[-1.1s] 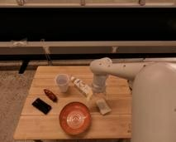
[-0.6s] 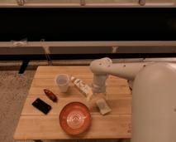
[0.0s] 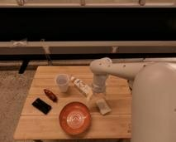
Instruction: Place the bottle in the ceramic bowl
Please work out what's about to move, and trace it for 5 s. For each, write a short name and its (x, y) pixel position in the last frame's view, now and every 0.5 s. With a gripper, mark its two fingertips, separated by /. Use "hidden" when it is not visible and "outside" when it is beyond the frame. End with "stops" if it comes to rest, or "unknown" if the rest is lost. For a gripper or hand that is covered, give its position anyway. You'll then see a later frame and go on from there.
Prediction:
clear plastic bottle with white label: (82, 87) (82, 87) (82, 87) (82, 87) (82, 87) (82, 87) (82, 87) (83, 87) (87, 88) (88, 94) (85, 107)
robot's right gripper: (88, 103)/(104, 98) (88, 103)/(104, 98) (88, 103)/(104, 98) (88, 103)/(105, 98) (84, 100)/(99, 92) (78, 99)/(91, 88) (81, 93)/(93, 83) (80, 93)/(88, 87) (86, 91)/(87, 90) (91, 94)/(92, 94) (83, 112)/(90, 108)

